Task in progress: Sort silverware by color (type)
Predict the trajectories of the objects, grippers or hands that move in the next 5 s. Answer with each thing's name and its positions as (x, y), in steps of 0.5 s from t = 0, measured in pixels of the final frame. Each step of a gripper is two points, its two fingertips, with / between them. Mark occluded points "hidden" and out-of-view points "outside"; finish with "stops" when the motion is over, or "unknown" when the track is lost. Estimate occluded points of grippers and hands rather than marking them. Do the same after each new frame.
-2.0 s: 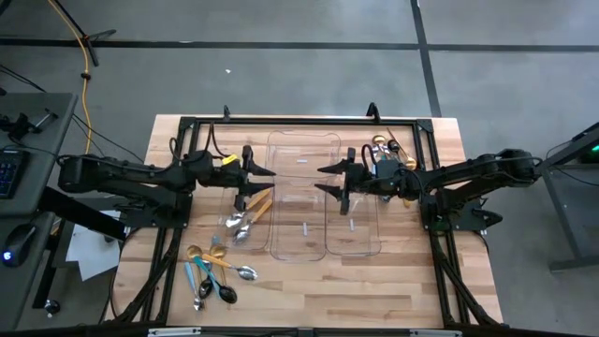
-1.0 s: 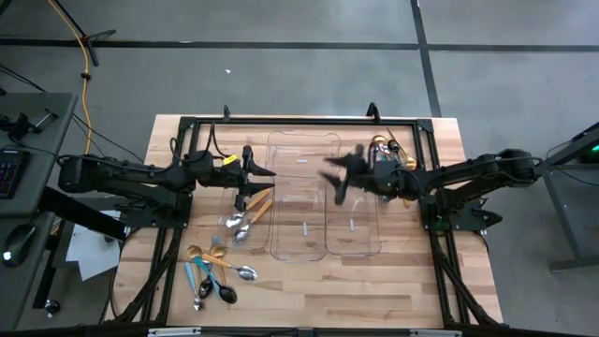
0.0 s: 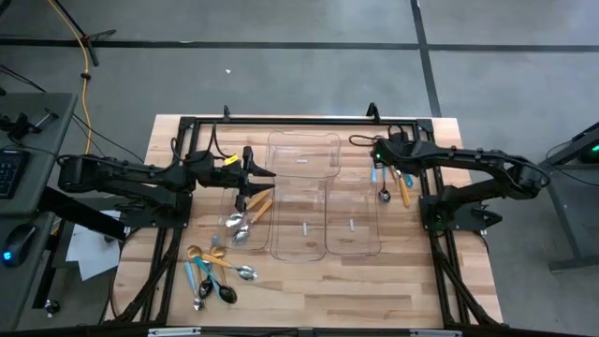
wooden-handled spoon: (400, 183) (400, 183) (400, 183) (400, 183) (400, 183) (396, 170) (382, 149) (354, 156) (339, 155) (325, 154) (314, 160)
robot's right gripper: (393, 155)/(404, 153) (397, 172)/(408, 171) (399, 178)/(407, 177) (401, 184)/(406, 183) (402, 183)/(403, 182) (398, 173)/(399, 173) (382, 149)/(383, 148) (350, 156)/(351, 155) (327, 161)/(328, 160) (321, 158)/(321, 157) (320, 163)/(320, 161)

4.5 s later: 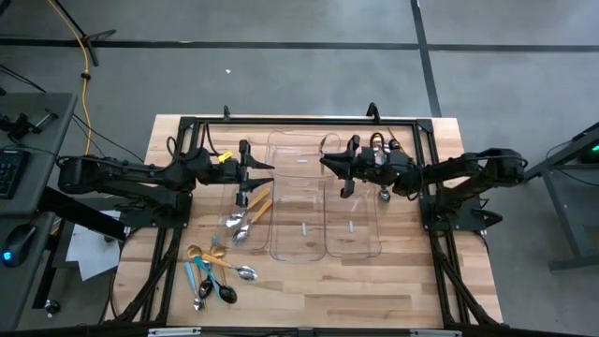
wooden-handled spoon: (325, 154) (314, 160) (303, 166) (295, 172) (295, 173) (295, 175) (285, 170) (264, 162) (260, 159) (256, 171) (251, 200)
robot's left gripper: (275, 168)/(275, 178) (277, 167)/(277, 176) (288, 169)/(288, 178) (294, 177)/(292, 186) (300, 179)/(299, 188) (303, 182)/(303, 188) (299, 179)/(299, 182) (269, 169)/(269, 172) (267, 171)/(267, 174) (253, 186)/(254, 188) (241, 220)/(242, 222)
robot's right gripper: (321, 158)/(321, 157) (320, 163)/(320, 161) (301, 172)/(301, 171) (294, 174)/(294, 172) (295, 176)/(295, 175) (294, 178)/(294, 176) (294, 184)/(293, 174) (303, 177)/(305, 163) (306, 171)/(310, 158) (310, 165)/(315, 152) (315, 164)/(319, 151)

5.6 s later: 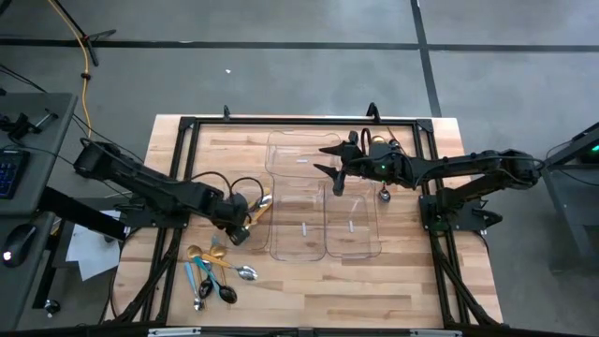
robot's left gripper: (238, 227)/(239, 229) (236, 225)/(240, 229) (236, 225)/(241, 230) (238, 224)/(242, 229) (252, 218)/(252, 226) (242, 266)/(240, 276) (227, 266)/(226, 275) (230, 264)/(228, 272) (228, 267)/(225, 275) (229, 272)/(227, 280) (228, 272)/(225, 280)

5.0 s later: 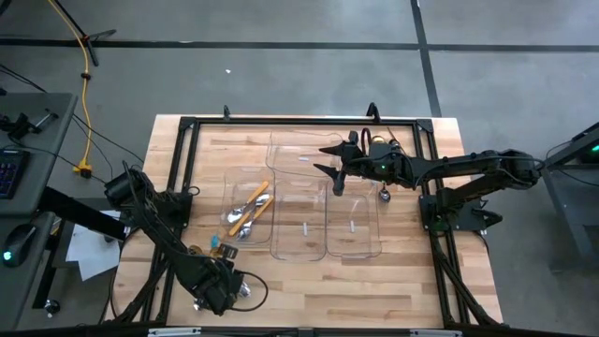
wooden-handled spoon: (228, 275) (228, 275) (229, 274) (231, 270) (232, 269) (232, 268) (231, 262) (240, 226) (248, 190) (253, 175) (256, 175)
robot's left gripper: (228, 272)/(225, 280) (228, 271)/(224, 279) (227, 273)/(225, 277) (230, 271)/(228, 275) (230, 270)/(228, 276) (230, 272)/(229, 274) (226, 266)/(225, 268) (250, 234)/(250, 236) (259, 185)/(260, 187) (265, 173)/(265, 175) (265, 170)/(265, 172)
robot's right gripper: (315, 163)/(319, 150) (315, 163)/(319, 150) (315, 163)/(319, 150) (315, 163)/(319, 151) (315, 164)/(319, 151) (315, 164)/(319, 151) (315, 164)/(319, 151) (315, 164)/(319, 151) (314, 163)/(318, 150) (303, 172)/(305, 158) (303, 177)/(305, 163)

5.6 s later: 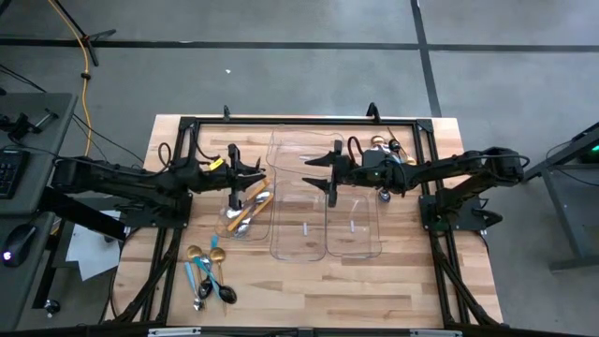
wooden-handled spoon: (258, 175) (255, 180) (252, 184) (248, 197) (247, 204) (245, 209) stops
robot's left gripper: (266, 171)/(266, 174) (267, 169)/(267, 171) (252, 184)/(252, 186) (245, 201)/(246, 203) (244, 203)/(245, 205) (243, 202)/(246, 206) (261, 170)/(263, 176) (271, 167)/(272, 174) (276, 172)/(276, 179) stops
robot's right gripper: (303, 178)/(305, 164) (303, 176)/(306, 162) (316, 168)/(320, 155) (317, 173)/(320, 160) (317, 173)/(320, 160) (317, 173)/(320, 160) (317, 173)/(320, 160) (317, 176)/(320, 163) (320, 174)/(324, 161) (330, 159)/(336, 148) (332, 174)/(334, 161)

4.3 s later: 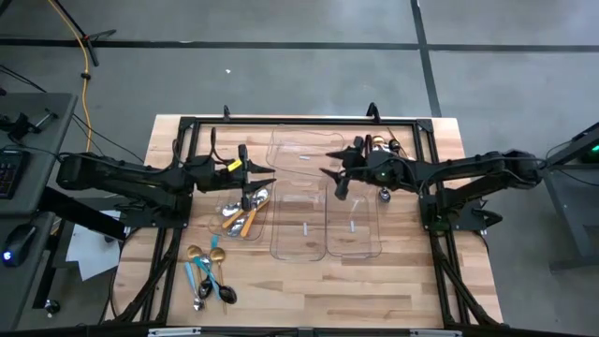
gold spoon: (385, 158) (385, 158) (385, 158) (385, 158) (385, 158) (385, 158) (385, 158) (384, 158) (384, 158) (383, 156) (376, 141)
robot's right gripper: (321, 167)/(326, 154) (332, 173)/(334, 160) (332, 174)/(334, 161) (332, 171)/(335, 159) (371, 137)/(382, 135) (382, 150)/(394, 149) (381, 153)/(392, 152) (382, 153)/(388, 152) (383, 153)/(385, 153) (382, 150)/(382, 150) (376, 138)/(377, 138)

